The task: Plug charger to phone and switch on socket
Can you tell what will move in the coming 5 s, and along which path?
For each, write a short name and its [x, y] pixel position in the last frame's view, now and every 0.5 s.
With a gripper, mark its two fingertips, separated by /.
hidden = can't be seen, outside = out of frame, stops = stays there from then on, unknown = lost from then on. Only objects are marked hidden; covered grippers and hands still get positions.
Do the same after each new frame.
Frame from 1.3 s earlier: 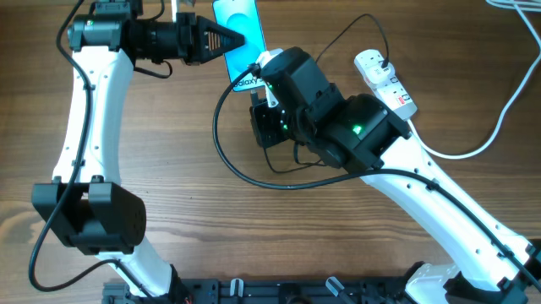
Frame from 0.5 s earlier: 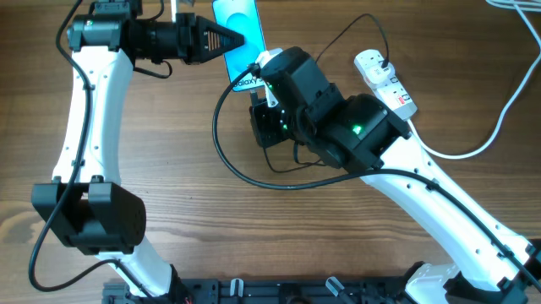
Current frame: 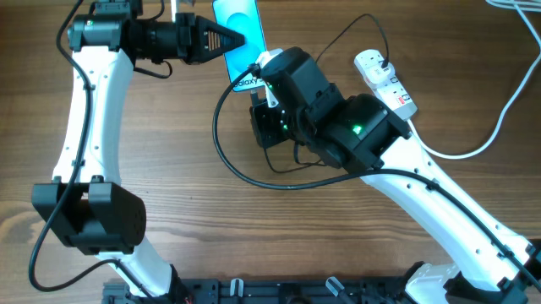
robot's right gripper: [257, 112]/[258, 112] [260, 111]/[261, 111] [259, 114]/[260, 114] [257, 116]/[258, 116] [257, 111]/[258, 111] [258, 111]/[258, 111] [257, 110]/[258, 110] [257, 111]/[257, 110] [254, 107]/[255, 107] [251, 105]/[252, 105] [250, 103]/[253, 101]

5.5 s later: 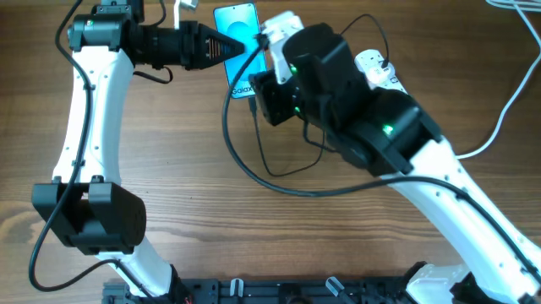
blue-screen Galaxy phone: [241, 51] [267, 92] [268, 114] [265, 124] [264, 128] [268, 129] stops
black charger cable: [314, 104] [318, 116] [321, 122] [321, 125] [321, 126] stops
robot's left gripper: [242, 49]/[242, 49] [270, 90]/[270, 90] [268, 116]/[268, 116] [266, 124]/[267, 124] [263, 127]/[266, 126] [250, 132]/[264, 130] [200, 71]/[242, 65] [190, 65]/[233, 56] stops
robot's right gripper: [254, 79]/[278, 67] [347, 66]/[401, 71] [357, 78]/[408, 86] [352, 78]/[402, 86] [352, 78]/[402, 86] [350, 79]/[399, 86] [393, 55]/[436, 69] [417, 48]/[454, 61] [399, 76]/[437, 83] [397, 76]/[433, 85] [394, 79]/[429, 89]

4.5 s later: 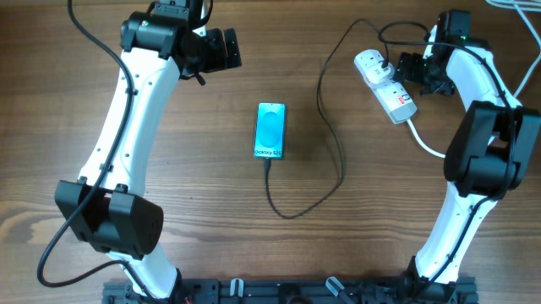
robot's right gripper: [397, 76]/[433, 85] [394, 79]/[429, 89] [409, 70]/[447, 84] [423, 99]/[474, 114] [410, 188]/[457, 202] [407, 194]/[455, 209] [408, 179]/[458, 183] [383, 173]/[431, 158] [379, 163]/[427, 147] [376, 161]/[423, 147] [384, 159]/[431, 151]

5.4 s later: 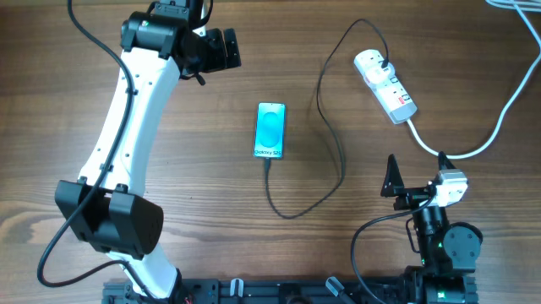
robot's left gripper: [189, 65]/[233, 56] [189, 65]/[233, 56] [189, 65]/[233, 56] [188, 65]/[232, 56] [182, 58]/[228, 49] [163, 47]/[214, 37] [126, 54]/[186, 44] [112, 97]/[172, 89] [132, 114]/[186, 120] [130, 145]/[174, 142] [121, 154]/[161, 147]

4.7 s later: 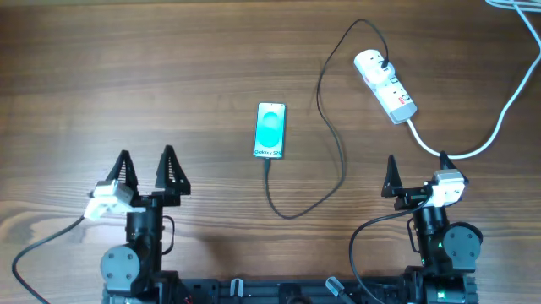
robot's left gripper: [126, 151]/[167, 145] [126, 156]/[166, 148] [136, 164]/[181, 159] stops

